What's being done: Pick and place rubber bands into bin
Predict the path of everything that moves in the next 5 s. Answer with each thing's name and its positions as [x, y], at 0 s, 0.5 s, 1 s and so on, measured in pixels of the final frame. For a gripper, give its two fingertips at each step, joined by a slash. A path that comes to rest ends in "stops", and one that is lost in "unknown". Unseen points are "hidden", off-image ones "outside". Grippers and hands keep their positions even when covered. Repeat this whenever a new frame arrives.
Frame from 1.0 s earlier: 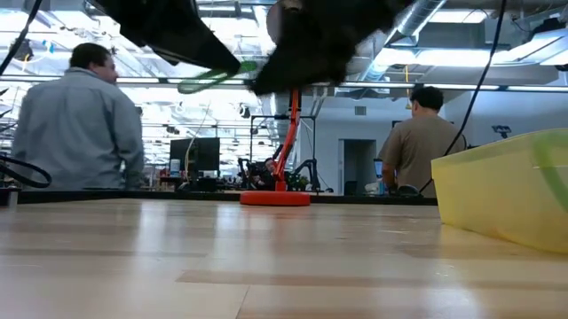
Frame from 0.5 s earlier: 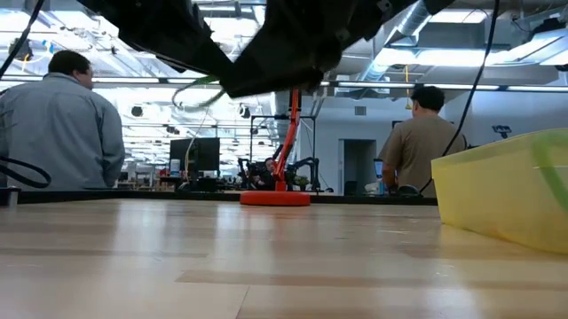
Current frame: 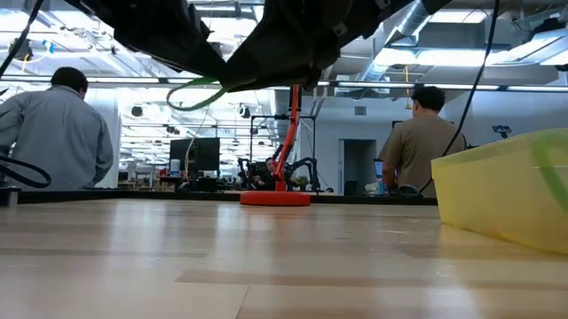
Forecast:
green rubber band: [199, 94] [211, 108] [266, 149] [421, 156] [517, 113] hidden hidden hidden hidden hidden hidden
robot's left gripper: [233, 74]/[233, 74] [229, 86]/[229, 86] [224, 97]/[223, 94] [208, 114]/[207, 113] [207, 115]/[206, 114] [206, 117]/[203, 118] [149, 33]/[152, 31] [131, 37]/[127, 24] [129, 4]/outside [137, 50]/[127, 35] [137, 71]/[127, 58]
robot's right gripper: [223, 79]/[227, 86] [229, 96]/[230, 97] [245, 117]/[245, 118] [434, 147]/[434, 147] [522, 127]/[523, 126] [521, 148]/[524, 141] [452, 36]/[452, 38] outside outside/[504, 1] [490, 36]/[475, 46] [488, 51]/[474, 60]

